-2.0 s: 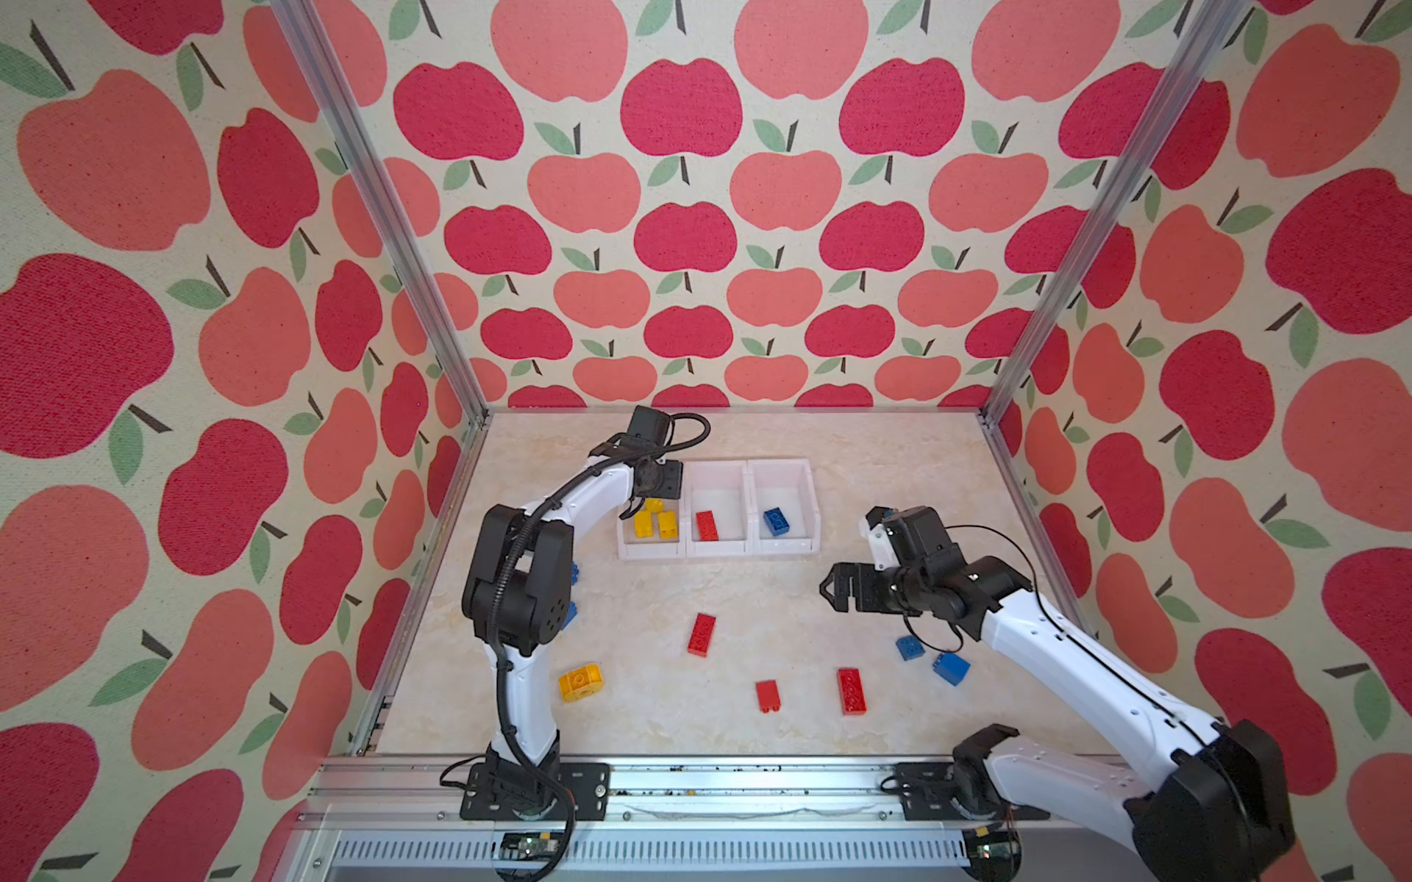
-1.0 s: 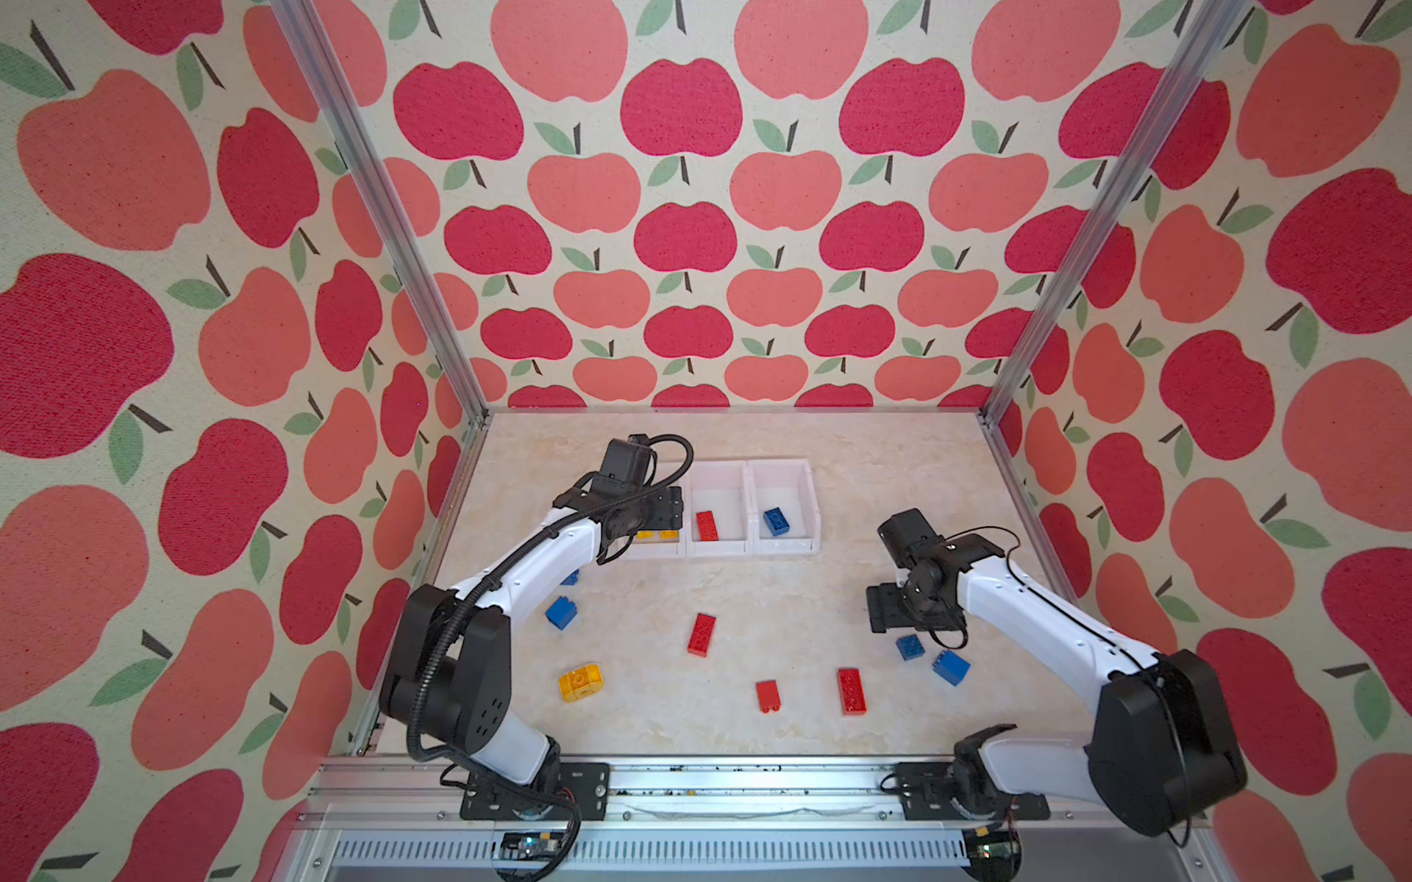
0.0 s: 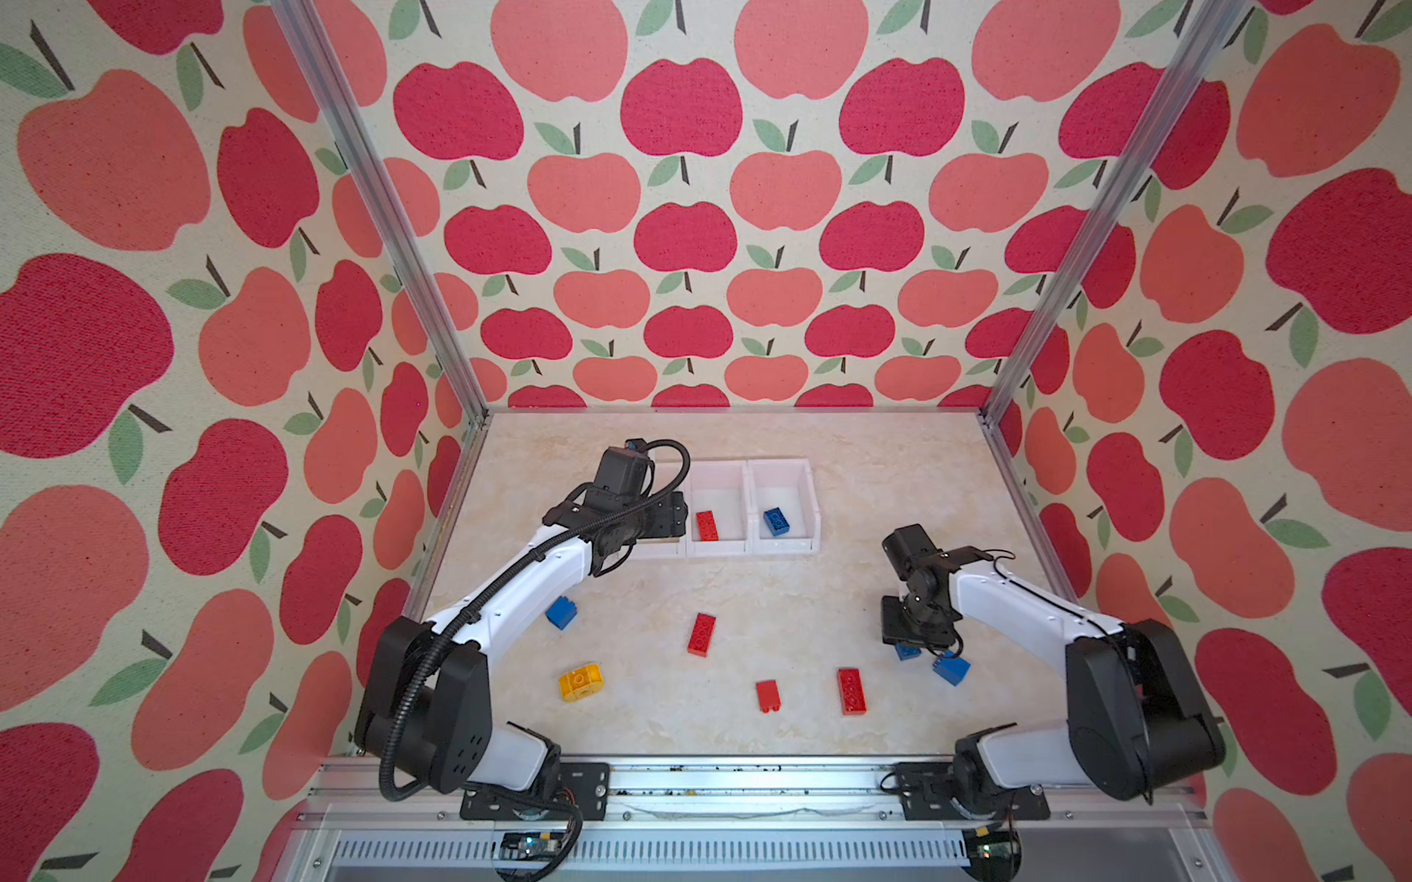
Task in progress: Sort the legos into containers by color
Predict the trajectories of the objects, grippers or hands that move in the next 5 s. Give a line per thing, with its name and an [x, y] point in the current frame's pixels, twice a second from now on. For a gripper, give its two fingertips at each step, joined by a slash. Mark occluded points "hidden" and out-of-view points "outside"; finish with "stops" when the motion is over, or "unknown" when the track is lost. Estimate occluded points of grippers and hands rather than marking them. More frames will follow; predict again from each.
small blue brick: [907, 648] [902, 653] [891, 633] [834, 562] hidden hidden [788, 502] [790, 505] hidden [790, 505] [790, 505]
left gripper: [657, 538]/[684, 536] [657, 542]/[682, 538] [651, 551]/[675, 547] [642, 560]/[666, 553] [640, 561]/[664, 556] [640, 562]/[664, 556] [641, 564]/[666, 558] [646, 569]/[671, 564] [677, 604]/[704, 604] [689, 625]/[719, 632] [690, 632]/[725, 642]
right gripper: [887, 644]/[920, 646] [887, 646]/[916, 648] [876, 628]/[905, 631] [823, 567]/[849, 564] [782, 515]/[808, 512] [769, 502]/[795, 497] [775, 505]/[803, 498] [777, 505]/[808, 498] [790, 538]/[821, 533] [813, 580]/[843, 578] [829, 591]/[858, 591]

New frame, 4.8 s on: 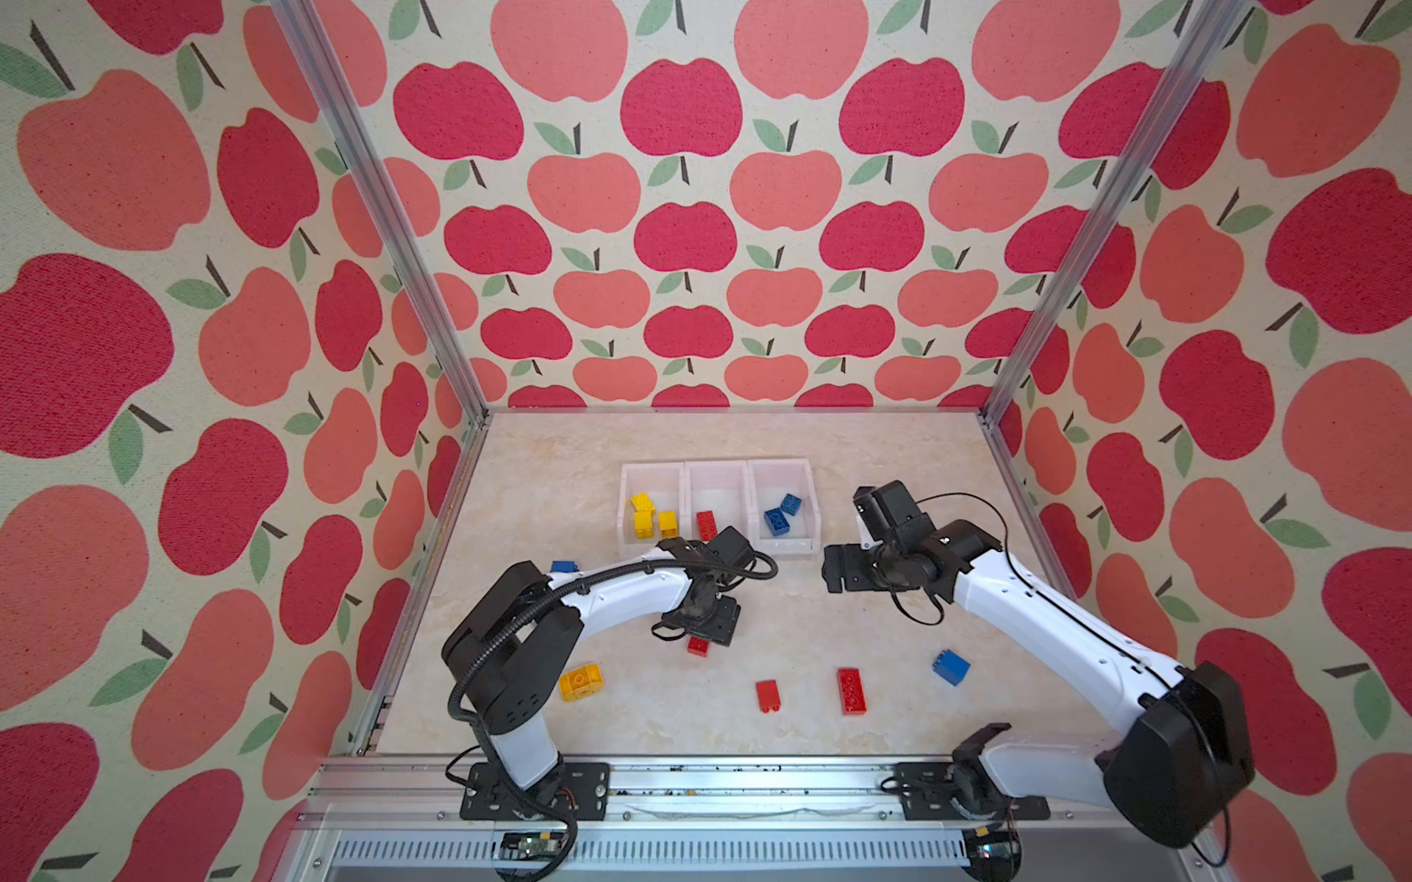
long red brick: [702, 635] [702, 631] [702, 627] [712, 572] [718, 517] [725, 498] [731, 509] stops
left gripper: [691, 633]/[726, 644] [690, 631]/[723, 640] [689, 629]/[720, 636] [698, 580]/[727, 583] [707, 526]/[735, 528] [711, 506]/[738, 506] [714, 510]/[742, 509] [717, 513]/[746, 511] [715, 508]/[746, 506] [701, 525]/[732, 523] [688, 547]/[719, 543]
right gripper: [827, 591]/[856, 591] [831, 591]/[860, 592] [835, 591]/[864, 593] [838, 592]/[866, 594] [838, 593]/[867, 595] [839, 593]/[867, 595] [840, 593]/[868, 595] [841, 593]/[869, 595] [851, 595]/[878, 597] [879, 619]/[907, 626] [910, 640]/[941, 656]

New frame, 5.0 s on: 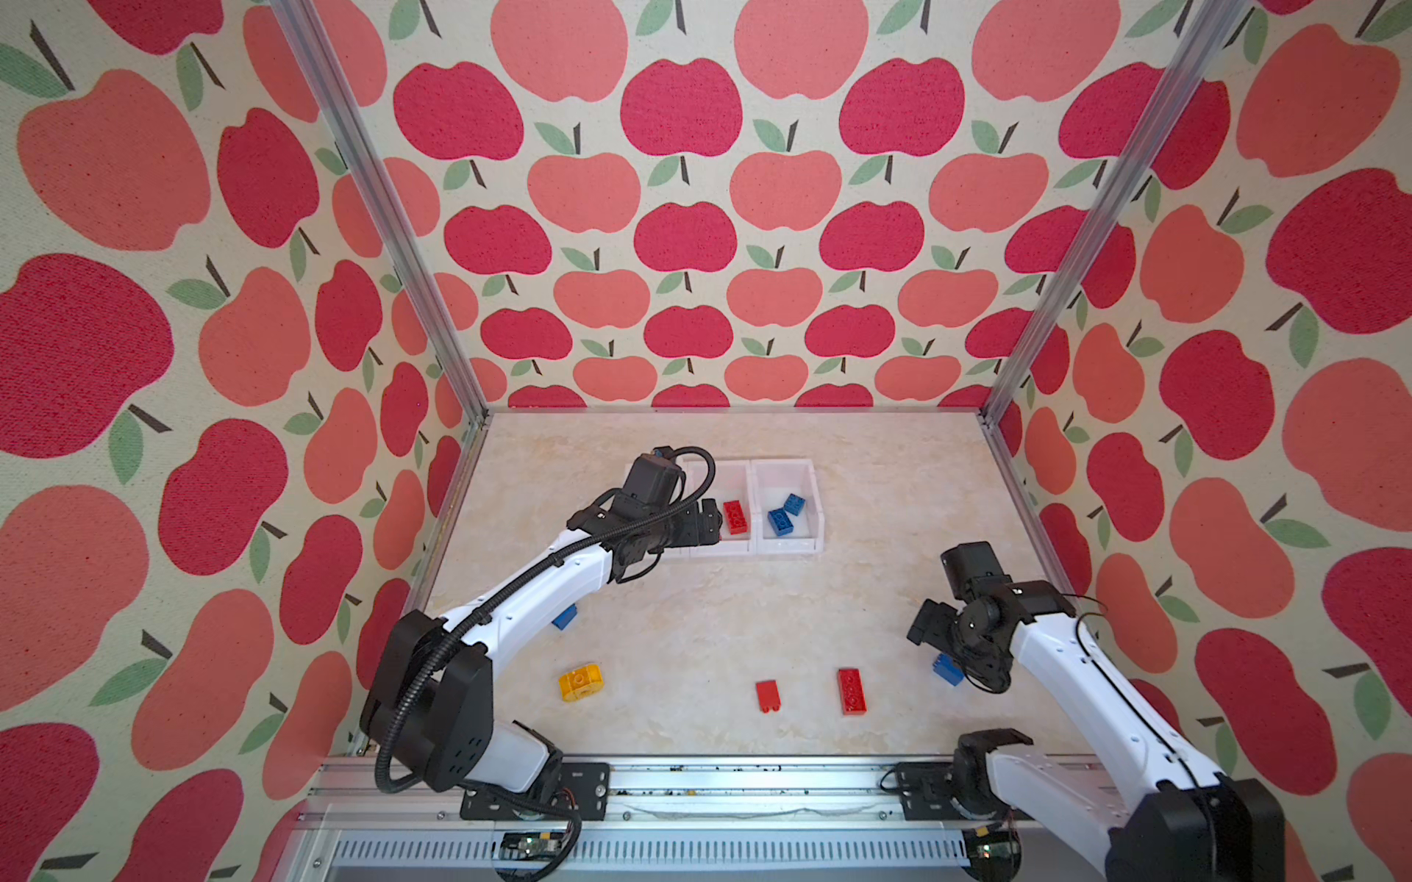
square blue brick: [951, 666] [951, 666] [951, 666] [949, 664] [941, 641] hidden hidden hidden [774, 490] stops
left gripper: [688, 547]/[719, 542] [684, 551]/[715, 547] [684, 553]/[715, 549] [682, 555]/[713, 551] [678, 564]/[709, 559] [671, 575]/[702, 570] [665, 582]/[695, 575] [655, 591]/[686, 585] stops
right gripper: [909, 639]/[940, 655] [920, 646]/[960, 673] [927, 655]/[962, 678] [930, 655]/[962, 676] [923, 637]/[954, 654] [878, 590]/[906, 602] [808, 529]/[836, 532] [772, 501]/[799, 502] [764, 494]/[790, 496] [762, 494]/[791, 496] [763, 504]/[795, 507]

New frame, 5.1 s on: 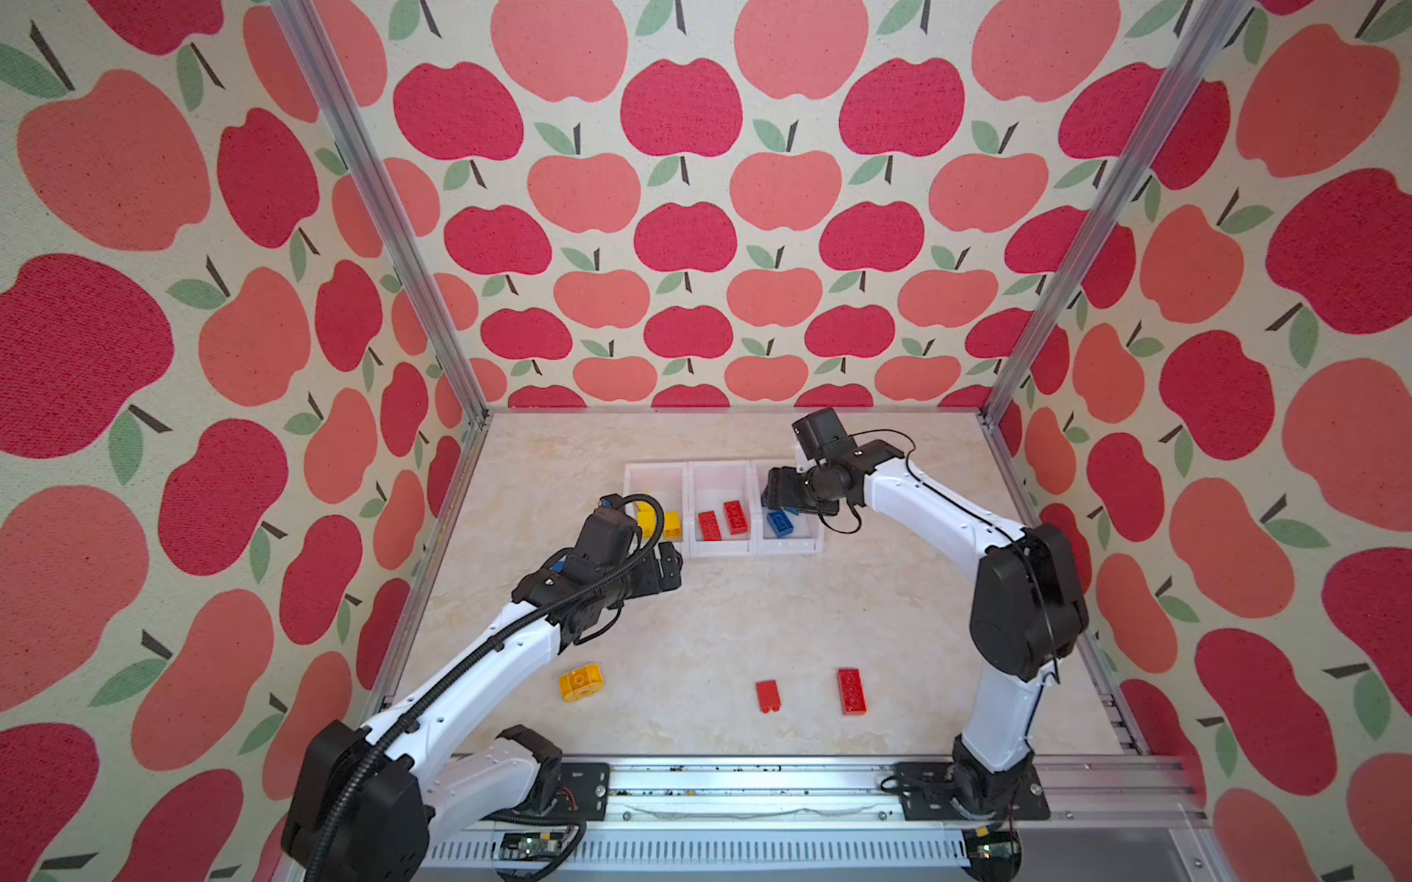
long red brick: [852, 690] [852, 690] [852, 690] [852, 690] [852, 690] [841, 676] [800, 615] [748, 538] [726, 509] [719, 501] [717, 501]
right gripper: [763, 507]/[797, 512] [783, 579]/[818, 583] [808, 649]/[848, 650] [825, 693]/[867, 692] [833, 699]/[868, 699] [825, 685]/[856, 685] [785, 627]/[815, 626] [735, 553]/[763, 547] [715, 522]/[742, 515] [708, 508]/[737, 503] [705, 504]/[736, 500]

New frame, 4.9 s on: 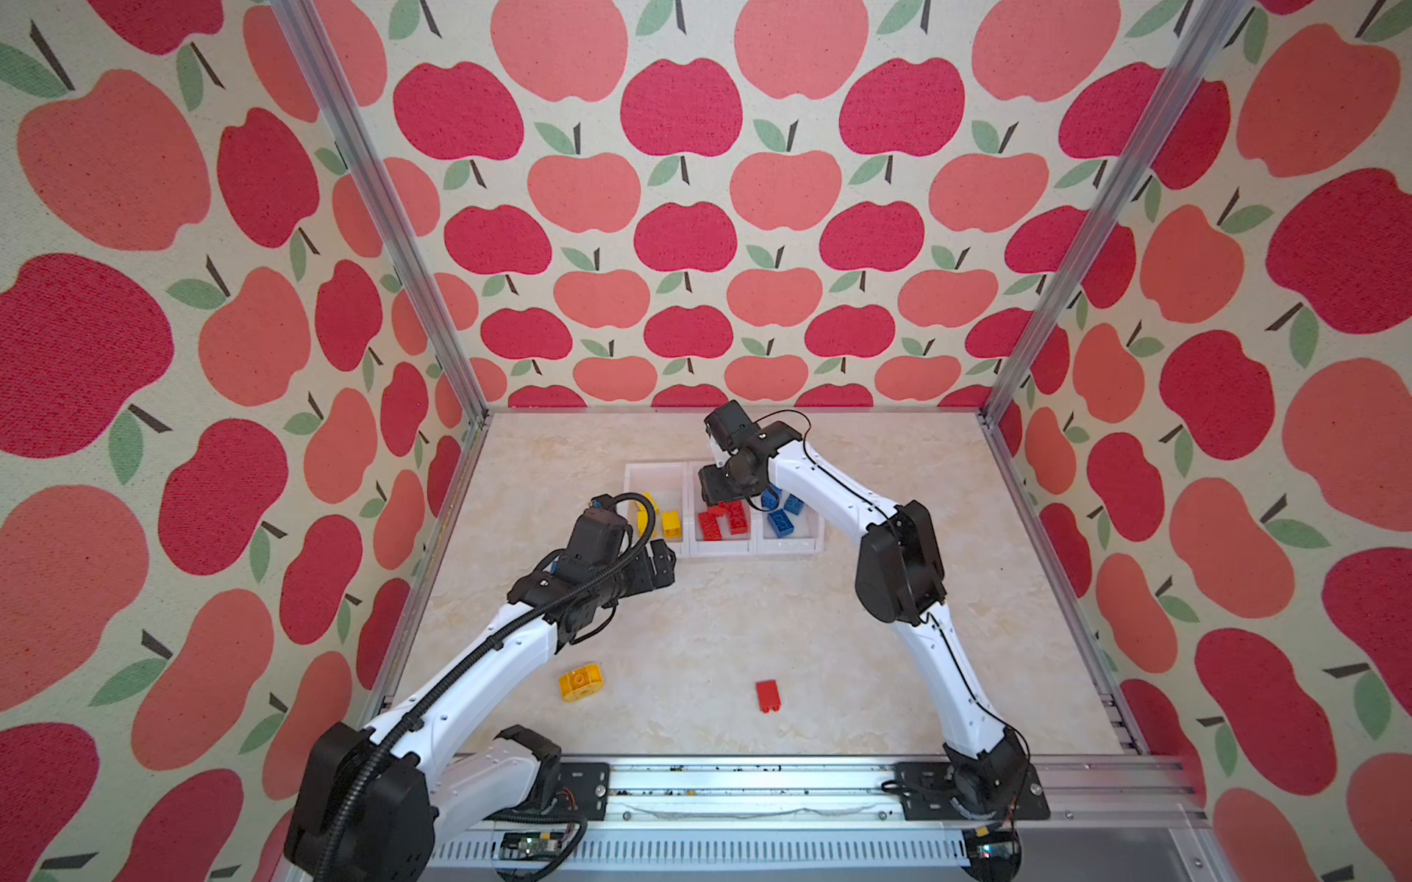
left gripper: [644, 591]/[675, 582] [636, 596]/[667, 586] [615, 594]/[645, 582] [579, 576]/[609, 564] [558, 567]/[590, 557] [553, 573]/[586, 565] [552, 577]/[583, 571] [552, 578]/[582, 573] [569, 573]/[598, 569] [607, 567]/[634, 564] [659, 550]/[686, 550]
right gripper: [704, 503]/[735, 498] [711, 511]/[742, 507] [723, 531]/[754, 526] [744, 563]/[775, 557] [760, 578]/[791, 573] [762, 579]/[793, 574] [764, 581]/[795, 576] [768, 582]/[799, 578] [781, 593]/[812, 591] [806, 611]/[837, 610] [822, 621]/[852, 623]

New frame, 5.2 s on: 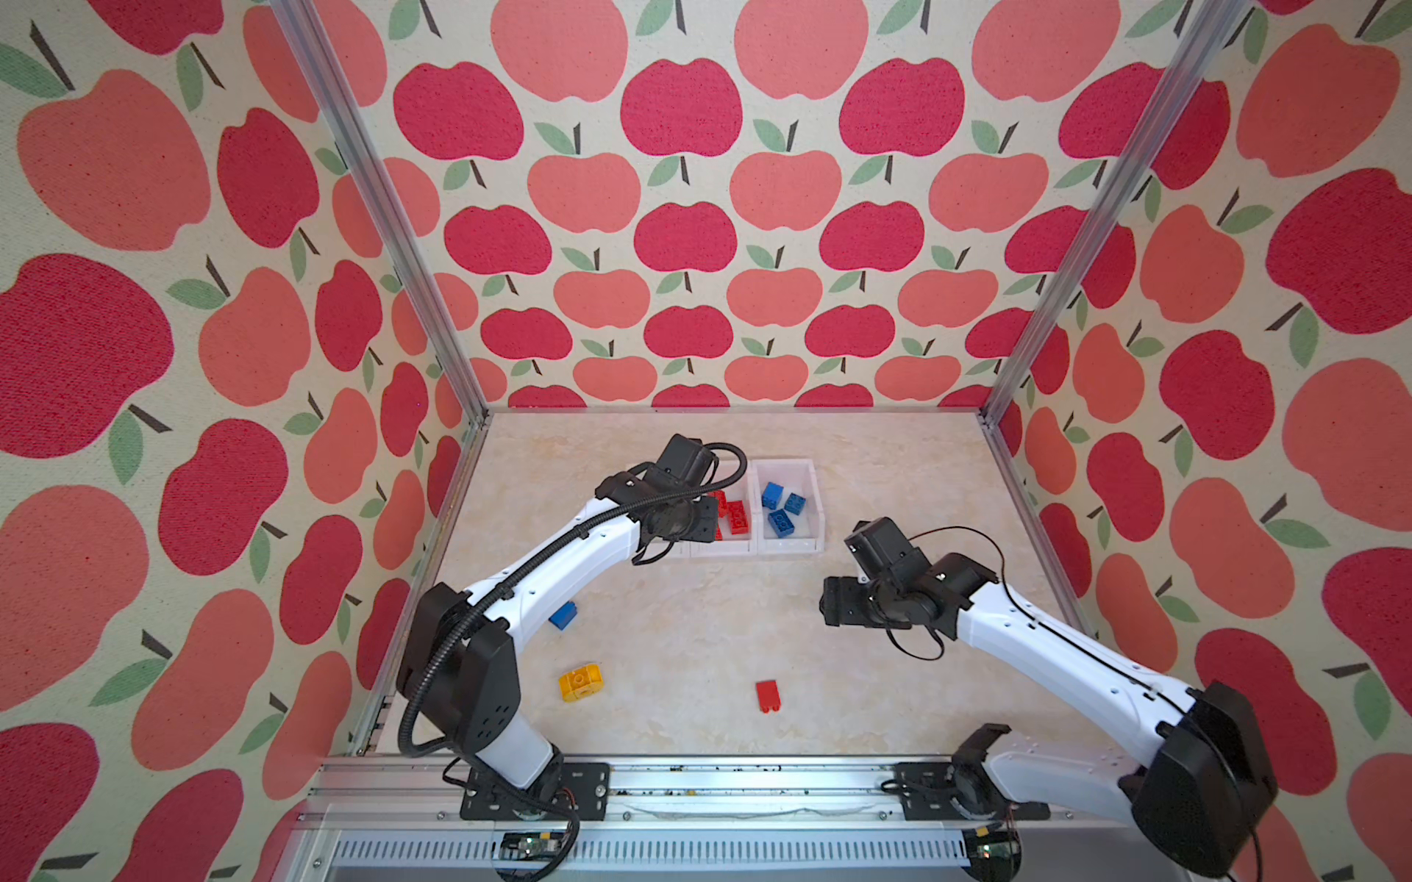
left gripper: [684, 540]/[710, 542] [730, 516]/[757, 518] [763, 505]/[790, 507] [777, 496]/[803, 499] [778, 497]/[806, 501] [776, 497]/[809, 502] [759, 501]/[791, 505] [716, 527]/[747, 527] [676, 554]/[707, 549] [662, 562]/[693, 556] [648, 570]/[679, 562]
right gripper: [825, 624]/[856, 626] [825, 624]/[856, 626] [827, 624]/[858, 626] [827, 624]/[858, 626] [827, 622]/[858, 626] [827, 622]/[858, 626] [818, 627]/[849, 630] [788, 652]/[820, 649] [761, 682]/[794, 675] [756, 693]/[789, 688] [750, 705]/[783, 701]

